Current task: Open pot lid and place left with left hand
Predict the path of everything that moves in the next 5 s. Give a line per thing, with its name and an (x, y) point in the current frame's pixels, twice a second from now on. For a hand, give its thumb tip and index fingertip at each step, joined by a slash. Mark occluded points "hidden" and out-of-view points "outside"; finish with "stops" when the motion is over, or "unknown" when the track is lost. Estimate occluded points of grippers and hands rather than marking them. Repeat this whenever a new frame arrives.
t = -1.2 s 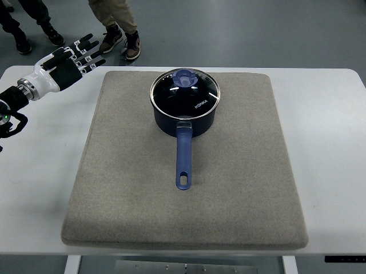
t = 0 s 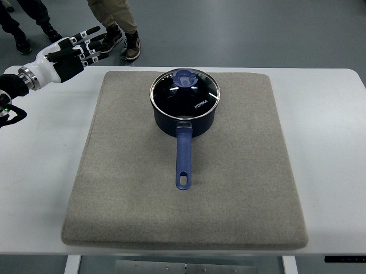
black and white robot hand: (80, 52)/(100, 27) (119, 45)/(120, 11) (142, 63)/(157, 19) (163, 80)/(192, 39) (170, 93)/(205, 63) (172, 94)/(207, 66) (174, 92)/(206, 67) (176, 93)/(203, 75) (177, 92)/(199, 77) (177, 90)/(197, 77) (176, 87)/(196, 73)

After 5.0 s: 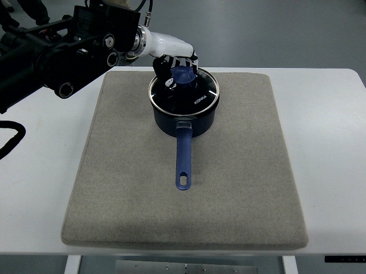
glass pot lid with blue knob: (184, 90) (169, 74) (117, 69) (108, 95) (112, 109) (115, 111) stops
black and white robot hand: (176, 87)/(196, 73) (162, 71)/(179, 56) (110, 66)/(124, 49) (101, 93)/(114, 78) (105, 107)/(119, 92) (107, 110)/(124, 92) (110, 91)/(118, 55) (112, 72)/(108, 34) (96, 60)/(104, 29) (80, 57)/(100, 30) (72, 56)/(93, 37)

